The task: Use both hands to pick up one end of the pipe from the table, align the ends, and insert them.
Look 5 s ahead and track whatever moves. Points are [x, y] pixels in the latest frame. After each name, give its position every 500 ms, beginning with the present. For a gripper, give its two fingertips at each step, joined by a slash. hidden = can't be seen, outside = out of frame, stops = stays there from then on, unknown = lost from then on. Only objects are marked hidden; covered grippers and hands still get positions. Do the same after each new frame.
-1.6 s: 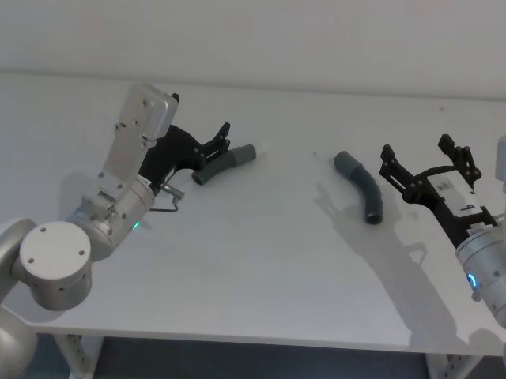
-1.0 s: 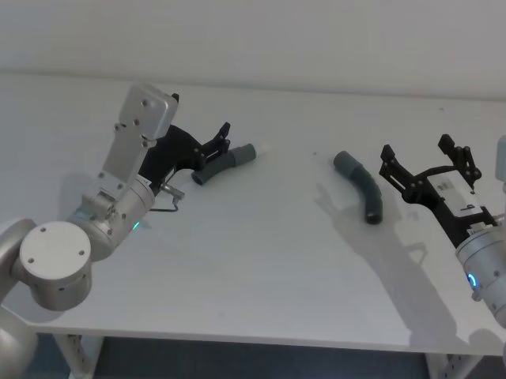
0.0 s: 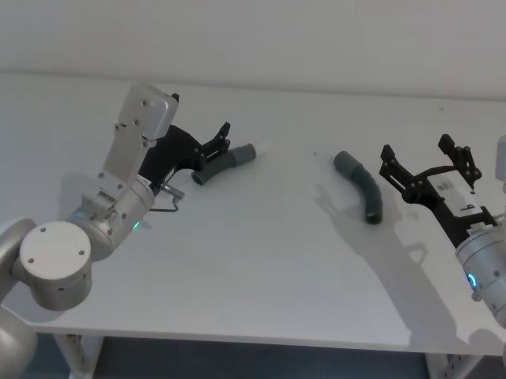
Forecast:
robot's left gripper: [178, 97]/[227, 127] [178, 97]/[227, 127] [179, 97]/[227, 126] [182, 104]/[225, 135] [186, 117]/[223, 151] [192, 123]/[226, 155] [199, 126]/[231, 158] [206, 129]/[236, 161] [211, 132]/[241, 163] [215, 136]/[244, 166] [221, 142]/[241, 162]

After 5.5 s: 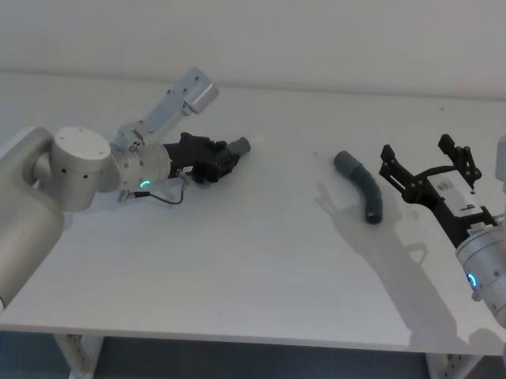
gray pipe with white connector: [226, 157] [226, 157] [226, 157] [226, 157] [226, 157] [226, 157] [226, 157] [227, 156] [228, 152] [231, 134] [231, 126]
curved gray pipe: [363, 185] [363, 185] [363, 185] [363, 185] [363, 185] [363, 185] [362, 185] [362, 184] [362, 180] [360, 158] [354, 138]
robot's left gripper: [226, 147]/[236, 158] [226, 147]/[236, 158] [226, 148]/[236, 158] [226, 148]/[236, 158] [226, 147]/[236, 158] [226, 147]/[236, 158] [226, 148]/[236, 158] [226, 148]/[236, 158] [227, 144]/[238, 155] [232, 120]/[241, 133] [231, 114]/[238, 129]
robot's right gripper: [386, 147]/[442, 136] [379, 146]/[433, 133] [360, 156]/[409, 140] [349, 170]/[394, 155] [344, 178]/[388, 164] [342, 186]/[385, 173] [345, 186]/[379, 175] [356, 184]/[370, 179] [357, 183]/[369, 179] [354, 154]/[366, 150] [348, 134]/[360, 127]

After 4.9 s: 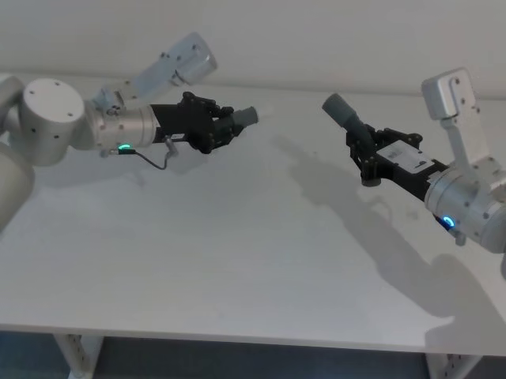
gray pipe with white connector: [232, 125] [227, 132] [230, 137] [236, 144] [243, 150] [247, 154] [248, 155] [249, 155] [246, 152] [244, 149] [244, 147]
curved gray pipe: [356, 136] [345, 144] [339, 164] [335, 182] [335, 188] [335, 186] [334, 180] [334, 178] [332, 174] stops
robot's left gripper: [232, 114]/[240, 128] [227, 121]/[231, 137] [228, 124]/[231, 142] [236, 133]/[237, 151] [244, 139]/[244, 158] [247, 144]/[247, 162] [249, 145]/[248, 163] [249, 146]/[248, 164] [245, 141]/[245, 159] [243, 138]/[243, 156] [243, 138]/[243, 155]
robot's right gripper: [349, 134]/[362, 128] [338, 149]/[349, 139] [331, 178]/[339, 165] [329, 188]/[336, 175] [329, 195]/[336, 182] [328, 193]/[335, 180] [328, 186]/[335, 174] [327, 182]/[335, 170] [325, 181]/[332, 169] stops

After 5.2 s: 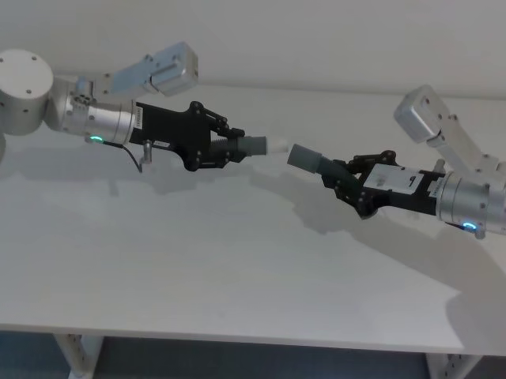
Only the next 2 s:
gray pipe with white connector: [244, 147] [251, 146] [255, 150] [259, 154] [262, 157]
curved gray pipe: [331, 171] [334, 169] [336, 168] [339, 167] [341, 166]
robot's left gripper: [244, 137]/[244, 154] [250, 136]/[251, 153] [257, 140]/[257, 157] [260, 146]/[260, 163] [262, 147]/[262, 164]
robot's right gripper: [324, 177]/[331, 165] [326, 175]/[333, 164] [330, 172]/[337, 161] [331, 170]/[339, 159] [332, 169]/[340, 158]

